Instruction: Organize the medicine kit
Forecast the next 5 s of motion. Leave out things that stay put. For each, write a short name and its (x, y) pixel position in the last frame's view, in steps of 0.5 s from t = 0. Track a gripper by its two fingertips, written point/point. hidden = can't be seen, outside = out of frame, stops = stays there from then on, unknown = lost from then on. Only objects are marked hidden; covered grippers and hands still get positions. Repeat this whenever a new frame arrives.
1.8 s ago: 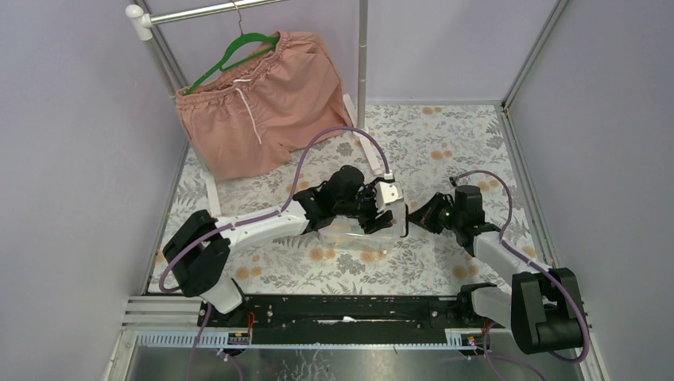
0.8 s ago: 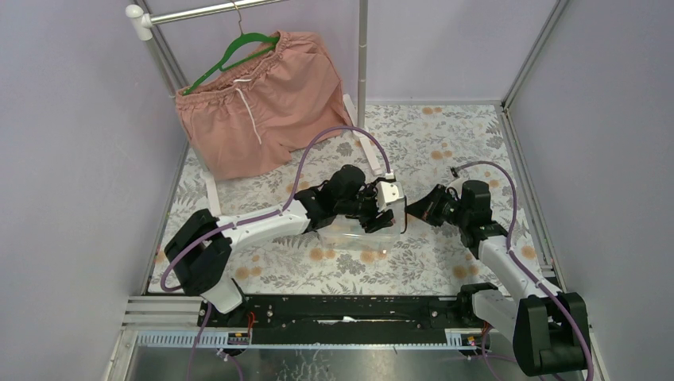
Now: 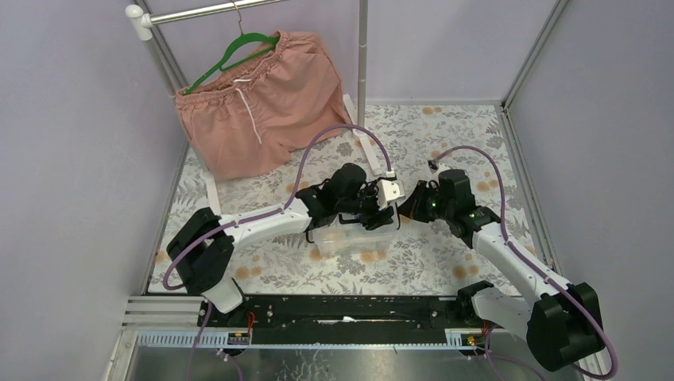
robot's left gripper: (388, 206)/(392, 221) (385, 209)/(389, 221) (384, 211)/(387, 219) (381, 208)/(384, 217) (358, 179)/(367, 191) (281, 188)/(302, 179) (273, 227)/(287, 211) (275, 244)/(289, 228) (284, 240)/(298, 225) (291, 239)/(303, 224) (296, 240)/(296, 240)
robot's right gripper: (397, 209)/(397, 209) (393, 211)/(393, 211) (385, 203)/(385, 203) (400, 196)/(401, 197) (389, 195)/(391, 195) (331, 198)/(331, 198) (313, 214)/(313, 214) stops

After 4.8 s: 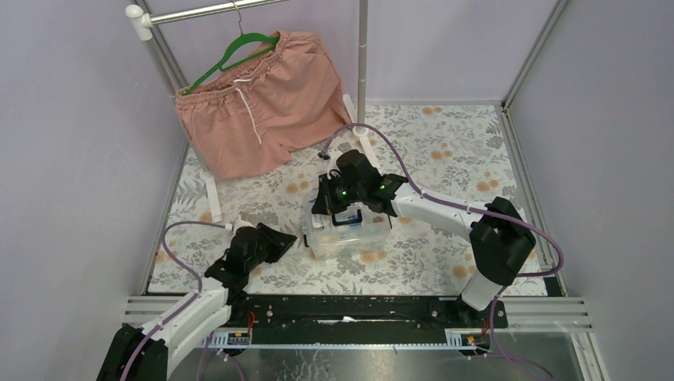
clear plastic medicine box: (347, 225) (347, 225) (347, 225) (350, 225) (350, 225) (354, 224) (358, 223) (378, 221) (400, 219) (407, 219) (408, 218)
robot's left gripper: (293, 241)/(296, 237) (303, 235)/(303, 235) (306, 229)/(306, 229) (304, 219)/(304, 219) (298, 233)/(301, 218) (300, 240)/(305, 227) (308, 236)/(313, 225) (328, 229)/(334, 219) (326, 222)/(331, 213) (329, 214)/(335, 204) (331, 218)/(337, 208)
robot's right gripper: (314, 211)/(314, 211) (314, 211)/(314, 211) (314, 211)/(314, 211) (314, 212)/(314, 212) (314, 212)/(314, 212) (315, 211)/(315, 211) (319, 207)/(319, 207) (338, 213)/(338, 213) (351, 210)/(351, 210) (391, 184)/(397, 184) (389, 200)/(407, 197)

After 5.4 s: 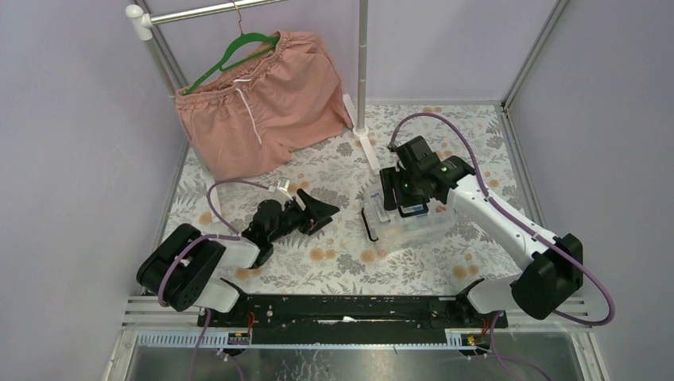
robot's left gripper: (332, 217)/(339, 207) (333, 218)/(340, 208) (335, 217)/(341, 207) (338, 217)/(344, 208) (351, 226)/(355, 215) (359, 221)/(363, 209) (364, 219)/(368, 206) (368, 217)/(372, 204) (366, 217)/(369, 205) stops

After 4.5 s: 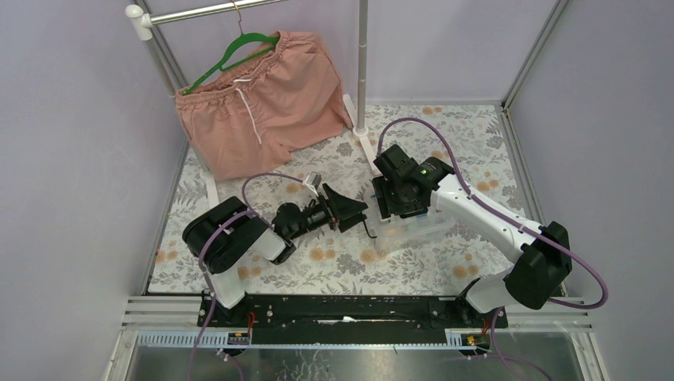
robot's left gripper: (365, 213)/(366, 202) (363, 213)/(367, 204) (362, 216)/(367, 207) (363, 212)/(367, 206) (365, 213)/(366, 212) (365, 212)/(365, 212) (367, 210)/(367, 210) (369, 208)/(369, 208) (379, 205)/(379, 205) (379, 203)/(379, 203) (346, 188)/(347, 187)

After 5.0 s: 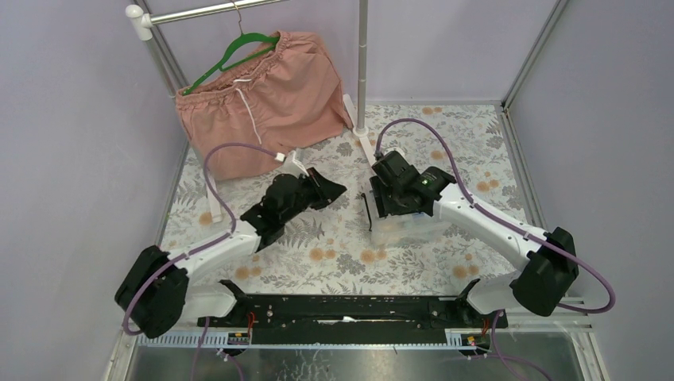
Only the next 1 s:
robot's left gripper: (343, 187)/(345, 186) (291, 171)/(309, 164) (252, 154)/(282, 146)
robot's right gripper: (381, 210)/(397, 205) (379, 178)/(399, 174) (421, 152)/(452, 152)

